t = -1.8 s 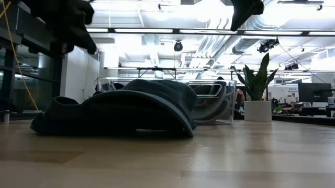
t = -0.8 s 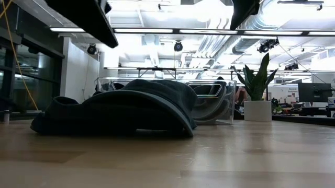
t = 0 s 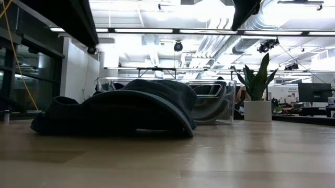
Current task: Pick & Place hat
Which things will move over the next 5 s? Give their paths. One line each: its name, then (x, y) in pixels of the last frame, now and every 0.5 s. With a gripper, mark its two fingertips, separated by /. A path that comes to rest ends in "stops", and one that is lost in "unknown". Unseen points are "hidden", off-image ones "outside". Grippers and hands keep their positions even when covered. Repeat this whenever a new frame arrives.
dark baseball cap: (140, 107) (140, 107) (140, 107) (140, 107) (140, 107) (140, 107) (145, 98) (152, 83) (160, 67) (168, 49) (179, 32)
robot's left gripper: (91, 42)/(91, 42) (74, 75)/(74, 75) (98, 89)/(98, 89) (106, 109)/(106, 109) (136, 95)/(133, 96) (147, 78)/(126, 98) (147, 95)/(126, 126) (152, 76)/(149, 83) (167, 17)/(167, 17) outside outside
robot's right gripper: (234, 31)/(234, 31) (252, 51)/(252, 51) (289, 54)/(289, 54) (307, 60)/(307, 60) (305, 60)/(305, 60) (299, 59)/(299, 59) (296, 59)/(296, 59) (291, 59)/(291, 59) (286, 64)/(286, 64) (299, 64)/(299, 64) (326, 60)/(326, 60)

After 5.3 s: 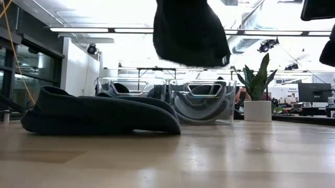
dark baseball cap: (189, 22) (191, 2) (195, 8) (197, 23) (194, 40) (188, 53) (183, 55) (183, 57) (184, 60) stops
robot's left gripper: outside outside outside outside (165, 22)/(165, 21) (160, 45)/(160, 45) (156, 44)/(156, 44) (155, 45)/(155, 45) (157, 46)/(157, 46) stops
robot's right gripper: outside (310, 61)/(310, 61) (315, 78)/(315, 78) (330, 87)/(330, 87) outside (305, 56)/(305, 56) (245, 11)/(247, 18) (209, 26)/(214, 40) (193, 39)/(196, 52) (188, 44)/(191, 56) (186, 50)/(187, 55)

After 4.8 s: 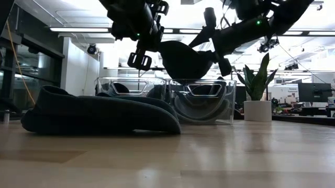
dark baseball cap: (186, 62) (185, 63) (181, 57) (177, 52) (173, 45) (166, 38) (155, 47) (144, 58) (134, 70) (136, 81) (139, 91)
robot's left gripper: (157, 47)/(157, 47) (158, 49)/(158, 49) (170, 62)/(173, 53) (166, 33)/(175, 21) (117, 22)/(128, 13) (99, 20)/(110, 13) (92, 21)/(104, 16) (80, 19)/(91, 16) (70, 17)/(81, 14) (64, 26)/(76, 23) (67, 26)/(78, 22)
robot's right gripper: (186, 48)/(188, 58) (186, 51)/(186, 52) (186, 52)/(186, 52) (189, 55)/(189, 55) (187, 52)/(188, 52) (185, 28)/(185, 28) (176, 41)/(176, 41) (162, 56)/(162, 56) (156, 55)/(157, 55) (156, 68)/(156, 68) (163, 79)/(163, 79)

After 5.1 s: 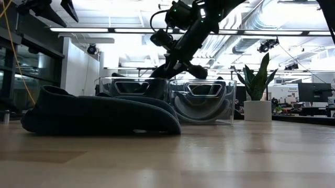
clear plastic bin holding dark caps: (133, 101) (134, 101) (134, 101) (135, 101) (135, 101) (138, 101) (141, 101) stops
clear plastic bin holding gray caps: (202, 102) (202, 102) (202, 102) (203, 102) (203, 102) (207, 102) (210, 102) stops
robot's left gripper: (68, 26)/(79, 22) (71, 27)/(82, 22) (71, 27)/(82, 22) (70, 27)/(82, 23) (70, 27)/(81, 23) (70, 27)/(81, 23) (70, 28)/(81, 24) (70, 28)/(81, 24) (70, 29)/(81, 25) (71, 37)/(82, 32) (86, 60)/(95, 46)
robot's right gripper: (162, 80)/(162, 80) (161, 85)/(161, 85) (161, 89)/(162, 90) (160, 92)/(162, 93) (157, 88)/(165, 95) (160, 76)/(169, 84) (163, 77)/(173, 85) (174, 63)/(183, 70) (186, 36)/(192, 44) (205, 51)/(210, 59) (193, 72)/(200, 86)

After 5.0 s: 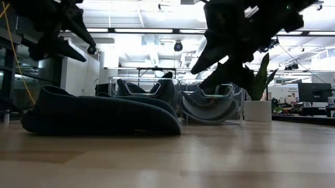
dark folded baseball cap: (101, 113) (101, 113) (101, 113) (101, 113) (98, 112) (95, 112) (92, 112) (91, 113) (90, 114) (94, 114) (106, 98)
robot's left gripper: (86, 60)/(95, 46) (66, 72)/(74, 55) (63, 92)/(74, 74) (50, 117)/(61, 101) (40, 134)/(53, 122) (23, 143)/(32, 135) (22, 143)/(32, 136) (25, 143)/(34, 135) (25, 143)/(35, 135) (31, 125)/(40, 113) (59, 68)/(68, 55)
robot's right gripper: (193, 72)/(200, 86) (189, 73)/(196, 85) (199, 60)/(204, 76) (179, 92)/(186, 103) (161, 99)/(169, 106) (163, 103)/(172, 111) (159, 102)/(168, 110) (146, 106)/(155, 115) (133, 108)/(139, 116) (140, 116)/(141, 116) (158, 101)/(158, 101)

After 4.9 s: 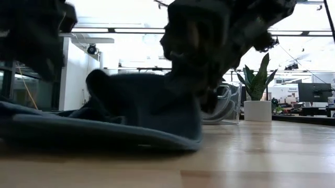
dark folded baseball cap: (99, 114) (131, 33) (169, 5) (170, 2) (170, 7) (167, 5) (167, 4) (167, 8) (164, 19) (152, 44) (146, 60)
robot's left gripper: (50, 81)/(59, 68) (89, 31)/(100, 16) outside (125, 6)/outside (141, 0)/outside (143, 9)/outside (144, 6)/(148, 2) (146, 5)/(146, 5) (142, 13)/(142, 13) (128, 40)/(128, 40) (127, 50)/(127, 50)
robot's right gripper: (152, 111)/(153, 111) (172, 35)/(172, 35) (193, 5)/(193, 5) (190, 1)/(191, 1) (188, 9)/(188, 9) (186, 7)/(186, 7) (186, 6)/(186, 7) (186, 8)/(187, 10) outside/(196, 6) (217, 1)/(222, 11) (220, 13)/(225, 23)

